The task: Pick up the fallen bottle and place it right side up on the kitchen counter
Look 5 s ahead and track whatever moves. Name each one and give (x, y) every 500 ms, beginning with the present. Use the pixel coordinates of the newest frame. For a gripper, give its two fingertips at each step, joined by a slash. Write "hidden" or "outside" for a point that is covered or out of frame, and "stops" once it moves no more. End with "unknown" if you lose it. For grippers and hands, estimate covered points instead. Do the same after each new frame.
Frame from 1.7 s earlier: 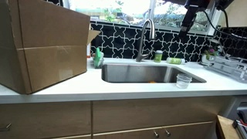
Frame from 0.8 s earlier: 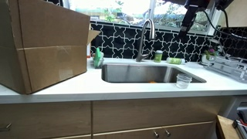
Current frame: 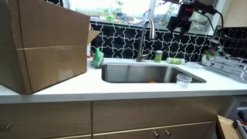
gripper: (179, 39)/(169, 38) (185, 41)/(173, 41) (184, 41)/(173, 40) (184, 42)/(172, 41) (186, 49)/(175, 47) (187, 52)/(177, 49) (187, 53)/(177, 51) (185, 57)/(177, 54) (183, 58)/(176, 54) (183, 60)/(177, 55) (184, 62)/(178, 59)

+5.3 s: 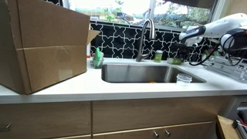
green-labelled bottle with grey cap: (176, 61) (176, 61) (176, 61) (177, 61) (179, 58) (180, 54) (179, 53) (178, 51) (178, 50) (178, 51) (176, 53)
gripper: (183, 62)/(179, 60) (183, 62)/(178, 60) (183, 64)/(177, 61) (182, 63)/(178, 61) (186, 59)/(181, 57) (187, 53)/(182, 52) (186, 52)/(180, 51) (185, 47)/(179, 46) (183, 45)/(177, 45) (183, 47)/(177, 47) (180, 48)/(174, 48)

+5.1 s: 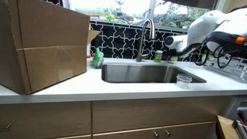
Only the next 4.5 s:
gripper: (180, 48)/(174, 48) (179, 50)/(173, 50) (178, 51)/(172, 50) (178, 51)/(172, 50) (180, 50)/(171, 48) (184, 45)/(174, 44) (185, 41)/(176, 41) (184, 39)/(174, 38) stops

